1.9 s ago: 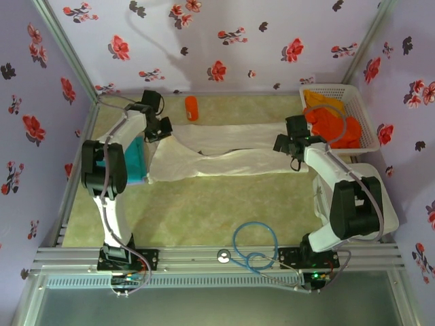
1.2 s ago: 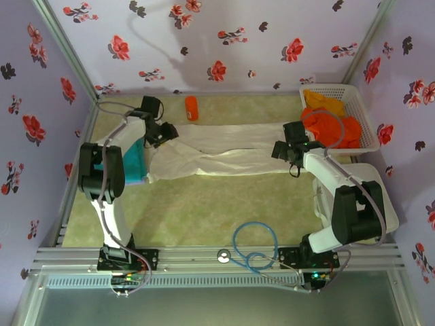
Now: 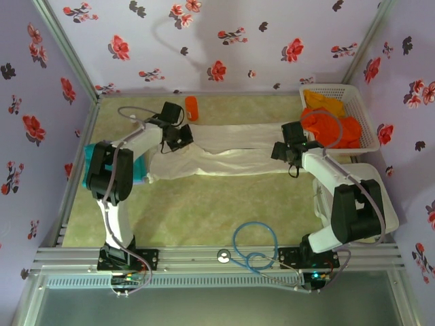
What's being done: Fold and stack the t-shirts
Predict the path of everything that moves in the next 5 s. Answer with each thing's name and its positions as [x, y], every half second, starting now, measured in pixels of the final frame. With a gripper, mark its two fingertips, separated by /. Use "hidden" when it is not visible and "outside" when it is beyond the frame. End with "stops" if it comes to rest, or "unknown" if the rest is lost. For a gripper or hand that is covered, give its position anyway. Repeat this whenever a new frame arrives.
white t-shirt: [227, 150] [227, 150] [227, 150] [227, 150] [227, 150] [227, 150] [227, 150] [227, 151] [230, 158] [241, 174] [245, 180]
robot's left gripper: [190, 142]/[190, 142] [194, 131]/[194, 131] [185, 138]/[194, 136] [181, 151]/[190, 147] [185, 142]/[193, 138] [188, 134]/[196, 130] [176, 147]/[185, 144] [173, 157]/[182, 154] [181, 155]/[189, 154] [212, 150]/[220, 150] [226, 142]/[235, 143]
robot's right gripper: [279, 153]/[300, 159] [279, 154]/[300, 160] [278, 155]/[298, 161] [276, 157]/[296, 162] [276, 157]/[296, 162] [276, 157]/[296, 162] [267, 140]/[280, 143] [273, 139]/[280, 139] [269, 159]/[273, 159] [253, 198]/[259, 198] [245, 193]/[254, 194]

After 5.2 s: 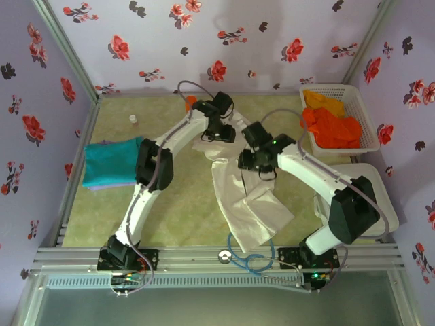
white t-shirt: [245, 179] [245, 179] [246, 181] [255, 169] [259, 163] [259, 161] [259, 161] [257, 161] [254, 160] [252, 160] [250, 160]
robot's left gripper: [220, 139]/[230, 140] [189, 145]/[204, 147] [180, 171]/[194, 171] [196, 182]/[209, 182] [213, 192]/[226, 192] [218, 196]/[231, 195] [219, 210]/[231, 209] [231, 220]/[240, 218] [234, 218]/[234, 218] [216, 211]/[216, 211] [215, 212]/[215, 212]
robot's right gripper: [244, 165]/[256, 167] [229, 138]/[243, 137] [229, 133]/[241, 132] [247, 110]/[259, 115] [249, 95]/[259, 104] [245, 88]/[263, 97] [263, 126]/[279, 132] [288, 190]/[302, 196] [289, 200]/[302, 206] [281, 210]/[290, 215] [276, 218]/[285, 222]

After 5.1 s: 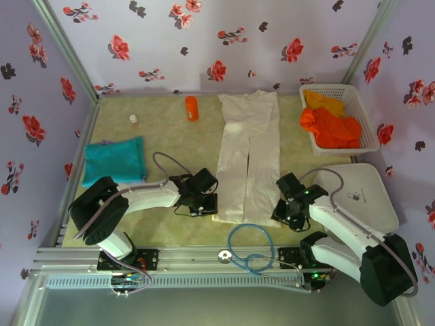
white t-shirt: [249, 160] [249, 160] [250, 153] [250, 143] [250, 139] [250, 135] stops
robot's left gripper: [215, 212]/[215, 212] [215, 212]/[215, 212] [223, 200]/[223, 200] [226, 169]/[226, 169] [225, 155]/[225, 155] [226, 148]/[226, 148] [225, 149]/[226, 148] [222, 139]/[228, 135] [208, 143]/[216, 139] [212, 172]/[221, 168] [220, 168]/[222, 167]
robot's right gripper: [276, 219]/[285, 223] [275, 220]/[279, 222] [277, 205]/[277, 205] [284, 182]/[284, 182] [281, 156]/[281, 156] [281, 146]/[281, 146] [278, 149]/[278, 149] [271, 134]/[280, 141] [271, 139]/[285, 149] [273, 173]/[287, 182] [274, 175]/[279, 178]

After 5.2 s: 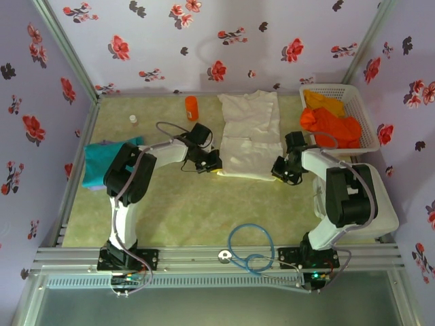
white t-shirt: [250, 135] [248, 146] [247, 156] [247, 156] [247, 156] [247, 156] [247, 156] [247, 156] [247, 155] stops
robot's left gripper: [221, 169]/[221, 169] [216, 186]/[216, 186] [209, 189]/[218, 186] [208, 161]/[215, 159] [214, 161]/[222, 161] [217, 163]/[224, 162] [219, 163]/[221, 163] [219, 165]/[219, 165] [220, 155]/[220, 155] [221, 140]/[221, 140] [217, 141]/[219, 141]
robot's right gripper: [276, 177]/[277, 177] [276, 190]/[276, 190] [275, 189]/[287, 195] [279, 162]/[289, 168] [275, 159]/[284, 164] [274, 162]/[281, 165] [274, 164]/[278, 166] [276, 166]/[276, 166] [277, 155]/[277, 155] [277, 144]/[277, 144] [275, 146]/[275, 146]

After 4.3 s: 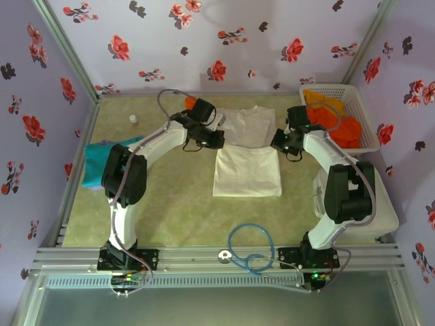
robot's left gripper: [221, 145]/[221, 145] [218, 141]/[218, 141] [211, 140]/[219, 141] [200, 172]/[210, 170] [212, 183]/[222, 181] [211, 188]/[221, 185] [213, 189]/[221, 186] [213, 189]/[223, 186] [211, 192]/[221, 189] [212, 189]/[220, 186] [215, 184]/[216, 184]
robot's right gripper: [276, 147]/[276, 147] [275, 144]/[275, 145] [269, 142]/[284, 150] [272, 175]/[287, 184] [269, 183]/[281, 191] [268, 185]/[280, 192] [269, 187]/[279, 192] [273, 189]/[277, 191] [271, 187]/[272, 188] stops

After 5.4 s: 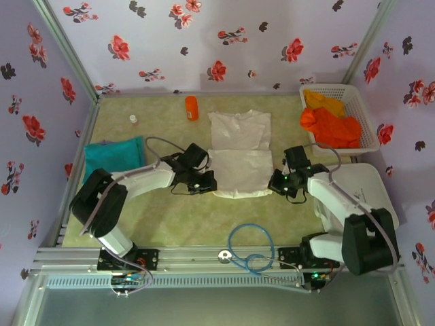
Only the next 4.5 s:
robot's left gripper: [215, 190]/[215, 189] [212, 185]/[212, 185] [211, 162]/[211, 162] [211, 148]/[211, 148] [211, 139]/[211, 139] [209, 134]/[212, 132] [204, 132]/[210, 129] [228, 143]/[235, 140] [233, 157]/[239, 154] [222, 160]/[227, 158]
robot's right gripper: [270, 188]/[270, 188] [274, 177]/[274, 177] [275, 159]/[275, 159] [273, 145]/[273, 145] [270, 134]/[270, 134] [267, 127]/[268, 129] [266, 110]/[276, 122] [256, 128]/[265, 142] [246, 138]/[252, 154] [248, 141]/[255, 155]

